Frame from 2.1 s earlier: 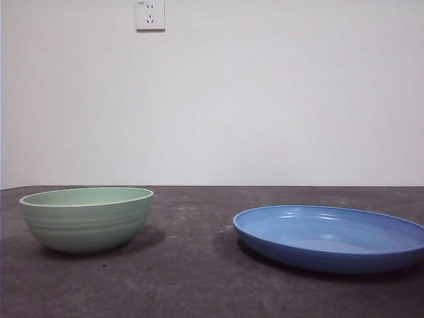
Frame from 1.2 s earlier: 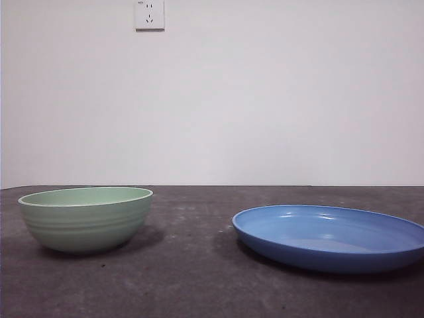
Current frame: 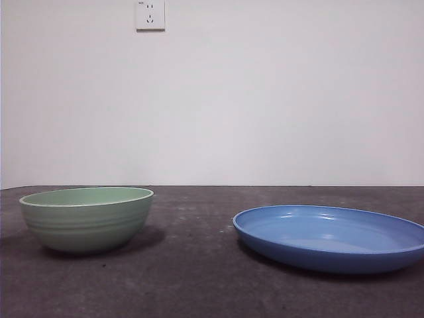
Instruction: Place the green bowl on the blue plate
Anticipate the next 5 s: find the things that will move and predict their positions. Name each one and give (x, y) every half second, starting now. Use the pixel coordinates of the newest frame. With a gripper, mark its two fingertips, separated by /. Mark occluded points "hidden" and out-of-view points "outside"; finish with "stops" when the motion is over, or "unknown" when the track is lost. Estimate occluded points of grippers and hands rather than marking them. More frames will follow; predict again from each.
green bowl: (86, 219) (86, 219) (86, 219) (86, 219) (86, 219) (86, 219) (86, 219) (85, 219) (104, 194) (161, 156) (259, 152)
left gripper: outside outside outside outside outside (69, 114)/(1, 138) (78, 190)/(11, 211) (64, 219)/(27, 228) (65, 192)/(54, 193) (121, 150)/(113, 151) (215, 150)/(208, 152)

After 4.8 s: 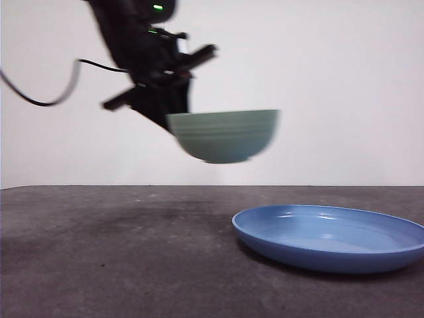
green bowl: (223, 135) (317, 179) (323, 201) (324, 215) stops
left gripper: (185, 135)/(178, 137) (266, 176)/(258, 178) (272, 196)/(264, 197) (278, 182)/(260, 189) (295, 56)/(233, 87) outside outside outside outside outside outside
right gripper: outside outside outside outside outside outside outside outside outside (402, 55)/(423, 75) (396, 144)/(423, 162)

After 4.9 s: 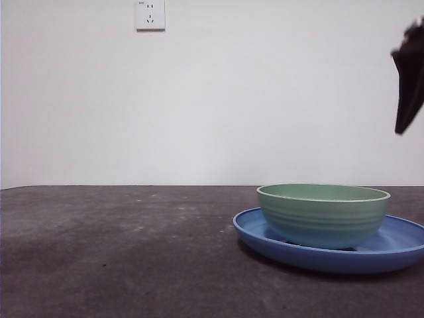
green bowl: (323, 216) (323, 216) (322, 216) (314, 209) (250, 180) (190, 199) (176, 217) stops
blue plate: (331, 239) (331, 239) (330, 239) (323, 231) (257, 201) (193, 221) (180, 241) stops
right gripper: (398, 134)/(423, 152) (390, 185)/(419, 197) (384, 228)/(411, 234) (385, 227)/(393, 228) (321, 196)/(328, 198) (266, 216)/(274, 218) (263, 182)/(293, 195) (270, 129)/(323, 153) outside outside outside

